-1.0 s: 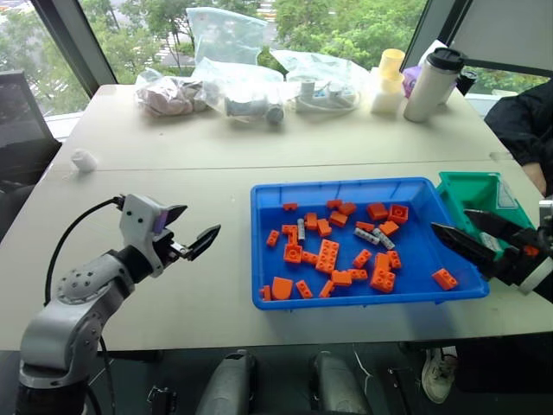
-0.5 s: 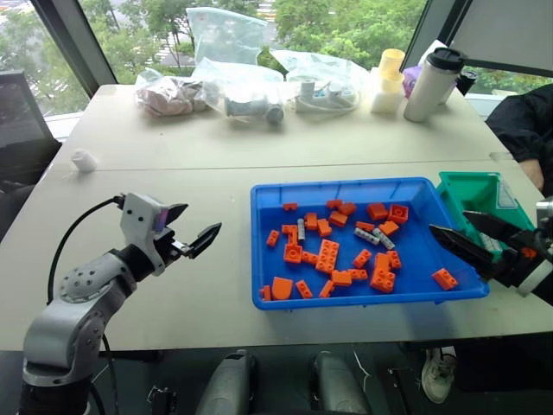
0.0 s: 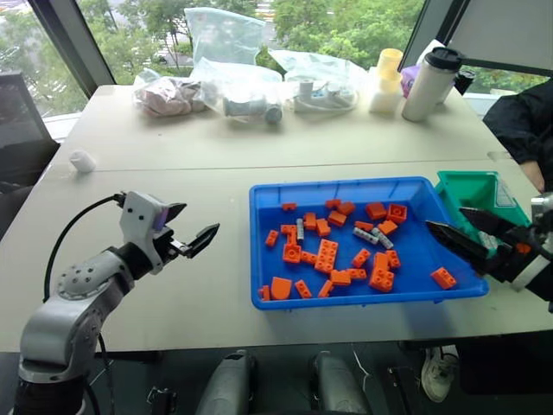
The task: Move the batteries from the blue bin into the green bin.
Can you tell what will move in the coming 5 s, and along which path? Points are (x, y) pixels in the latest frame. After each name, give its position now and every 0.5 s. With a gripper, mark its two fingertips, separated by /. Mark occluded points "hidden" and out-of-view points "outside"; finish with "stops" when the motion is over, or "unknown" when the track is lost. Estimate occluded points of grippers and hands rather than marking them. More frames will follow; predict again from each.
grey battery: (301, 229) (298, 228) (296, 228) (295, 227) (293, 227) (348, 144) (426, 157) (455, 200) hidden hidden hidden
narrow orange brick: (362, 259) (360, 257) (357, 256) (356, 255) (356, 255) (360, 257) (359, 256) (357, 255) (356, 254) (355, 254) (355, 246)
left gripper: (187, 203)/(219, 223) (202, 214)/(227, 243) (217, 225)/(234, 262) (226, 232)/(239, 273) (226, 231)/(240, 273) (247, 183)/(267, 223) (262, 187)/(277, 227) (268, 196)/(278, 239) (267, 209)/(273, 255) (271, 207)/(278, 254) (267, 222)/(273, 267)
right gripper: (459, 208)/(425, 221) (395, 207)/(375, 229) (331, 205)/(324, 236) (294, 210)/(296, 246) (289, 216)/(291, 240) (351, 133)/(336, 155) (409, 133)/(384, 153) (409, 156)/(382, 179) (382, 199)/(359, 227) (361, 227)/(344, 252) (348, 227)/(340, 237)

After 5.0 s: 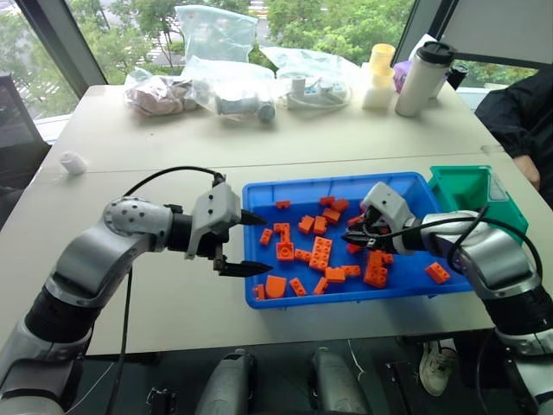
grey battery: (358, 233) (357, 231) (355, 232) (353, 233) (455, 169) (473, 218) hidden hidden hidden (480, 233) (483, 235)
grey battery: hidden hidden hidden hidden (380, 236) (375, 233) (375, 233) (378, 236) (374, 233) (374, 233) (392, 217)
narrow orange brick: (355, 246) (371, 249) (370, 249) (369, 248) (373, 250) (368, 247) (368, 247) (372, 249) (367, 248) (367, 250) (368, 260)
square orange brick: hidden (383, 225) hidden hidden (397, 227) (390, 223) (390, 223) (394, 225) (389, 223) (396, 227) (399, 228)
left gripper: (267, 222)/(273, 267) (268, 223)/(274, 268) (268, 225)/(273, 271) (268, 227)/(273, 274) (304, 176)/(315, 218) (326, 169)/(335, 211) (301, 208)/(301, 254) (296, 219)/(298, 267) (296, 215)/(299, 264) (297, 214)/(300, 261) (306, 203)/(311, 249)
right gripper: (348, 227)/(340, 237) (347, 223)/(339, 232) (349, 224)/(343, 233) (352, 225)/(347, 233) (454, 167)/(448, 172) (471, 189)/(465, 194) (393, 210)/(385, 214) (370, 221)/(362, 227) (358, 221)/(351, 227) (356, 234)/(350, 239) (391, 210)/(385, 215)

